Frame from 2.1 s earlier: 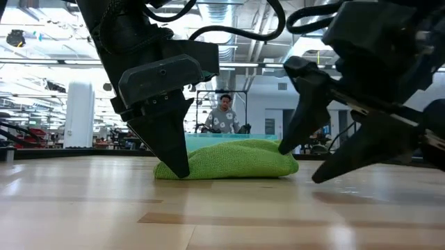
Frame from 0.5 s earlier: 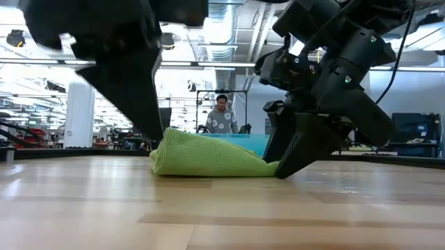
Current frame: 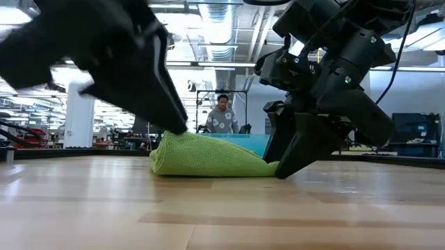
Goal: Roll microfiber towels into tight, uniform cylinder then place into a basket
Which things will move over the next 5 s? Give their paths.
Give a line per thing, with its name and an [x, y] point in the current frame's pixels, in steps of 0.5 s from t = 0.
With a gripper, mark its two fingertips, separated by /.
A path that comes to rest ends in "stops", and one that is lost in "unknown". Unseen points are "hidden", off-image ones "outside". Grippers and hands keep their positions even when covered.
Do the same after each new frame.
green microfiber towel: [216, 157] [216, 157] [216, 158] [219, 162] [223, 161] [243, 148] [250, 168] [249, 169] [247, 162] [246, 160] [245, 164]
robot's left gripper: [186, 119]/[184, 129] [194, 147]/[194, 159] [198, 131]/[193, 149] [175, 166]/[174, 184] [165, 185]/[165, 187] [157, 144]/[158, 144] [176, 170]/[178, 169] [178, 187]/[179, 186] stops
robot's right gripper: [279, 184]/[264, 173] [278, 184]/[264, 174] [278, 184]/[265, 174] [279, 184]/[265, 175] [290, 186]/[281, 183] [358, 154]/[352, 157] [367, 180]/[365, 181] [361, 179]/[348, 186] [365, 103]/[345, 116] [293, 106]/[283, 113] [296, 131]/[291, 135]

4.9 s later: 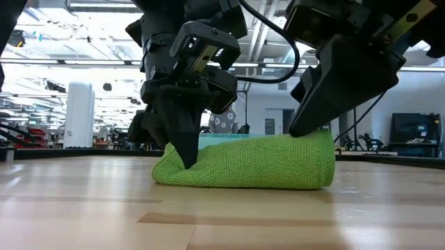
robot's left gripper: [177, 188]/[178, 187] [173, 187]/[176, 185] [171, 185]/[179, 175] [171, 154]/[177, 144] [202, 90]/[206, 79] [225, 142]/[233, 141] [200, 159]/[207, 160] [184, 190]/[194, 193] [180, 194]/[192, 196] [183, 193]/[196, 195] [186, 192]/[199, 193]
robot's right gripper: [298, 129]/[292, 133] [294, 165]/[291, 165] [295, 172]/[293, 172] [299, 175]/[296, 175] [299, 176]/[297, 175] [300, 176]/[297, 176] [299, 176]/[297, 176] [299, 176]/[296, 176] [299, 175]/[295, 174] [327, 105]/[318, 111] [348, 112]/[340, 117]

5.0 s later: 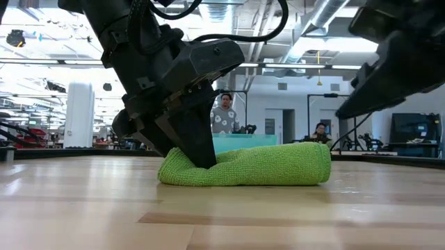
robot's left gripper: [186, 192]/[199, 193] [187, 192]/[200, 193] [188, 191]/[200, 192] [188, 191]/[201, 192] [188, 191]/[201, 193] [185, 193]/[197, 196] [190, 180]/[203, 182] [148, 95]/[154, 93] [206, 130]/[217, 122] [239, 122]/[244, 108] [229, 154]/[229, 138]
robot's right gripper: [348, 112]/[340, 117] [313, 122]/[307, 133] [288, 113]/[285, 129] [291, 158]/[286, 172] [292, 182]/[287, 193] [297, 189]/[296, 191] [298, 190]/[296, 192] [304, 192]/[302, 194] stops

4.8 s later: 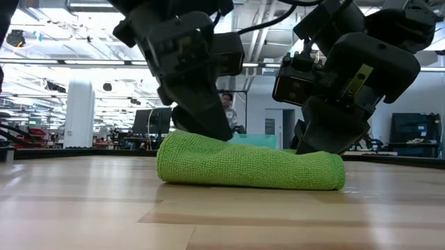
green microfiber towel: [248, 165] [248, 166] [249, 168] [247, 166] [238, 149] [236, 120] [235, 102] [236, 122] [237, 138] [237, 140] [238, 142]
robot's left gripper: [229, 150]/[232, 138] [221, 160]/[221, 147] [205, 182]/[203, 169] [205, 176]/[204, 174] [193, 147]/[192, 145] [213, 102]/[213, 101] [218, 98]/[218, 98] [218, 120]/[218, 120] [222, 138]/[222, 138] [222, 140]/[222, 140] [218, 139]/[222, 139]
robot's right gripper: [303, 192]/[302, 193] [304, 192]/[302, 194] [304, 192]/[303, 193] [303, 190]/[302, 191] [285, 153]/[284, 155] [260, 98]/[259, 99] [250, 99]/[250, 99] [245, 121]/[246, 121] [254, 136]/[254, 136] stops

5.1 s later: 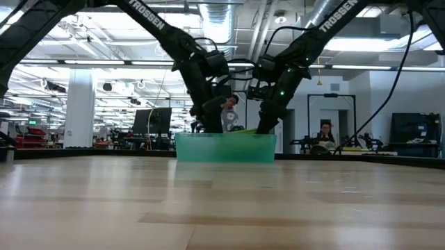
green microfiber towel: [238, 142] [239, 142] [241, 148] stops
robot's left gripper: [217, 135]/[221, 136] [212, 107]/[216, 106] [199, 70]/[203, 66] [181, 40]/[184, 35] [162, 36]/[164, 31] [143, 54]/[143, 44] [132, 64]/[127, 53] [121, 56]/[121, 55] [110, 29]/[110, 29] [113, 50]/[113, 50] [113, 52]/[113, 52]
robot's right gripper: [255, 137]/[255, 137] [255, 137]/[255, 137] [256, 138]/[256, 137] [258, 136]/[259, 134] [278, 107]/[277, 110] [301, 71]/[299, 74] [338, 29]/[332, 33] [376, 37]/[368, 42] [383, 41]/[375, 46] [375, 62]/[368, 66] [371, 70]/[364, 74]

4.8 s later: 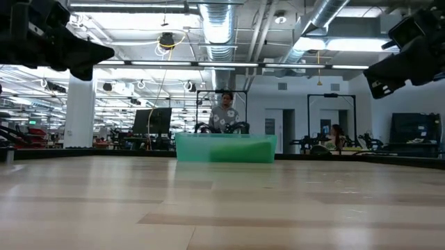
green microfiber towel: [241, 151] [241, 151] [241, 151] [241, 151] [241, 151] [241, 151] [241, 151] [241, 151] [242, 146] [243, 142] [242, 142]
robot's right gripper: [370, 68]/[364, 72] [353, 41]/[349, 45] [318, 34]/[318, 35] [292, 90]/[292, 91] [259, 112]/[260, 111] [247, 131]/[247, 131] [245, 136]/[246, 135] [248, 142]/[248, 142] [250, 146]/[250, 146] [252, 136]/[252, 137] [249, 136]/[249, 136]

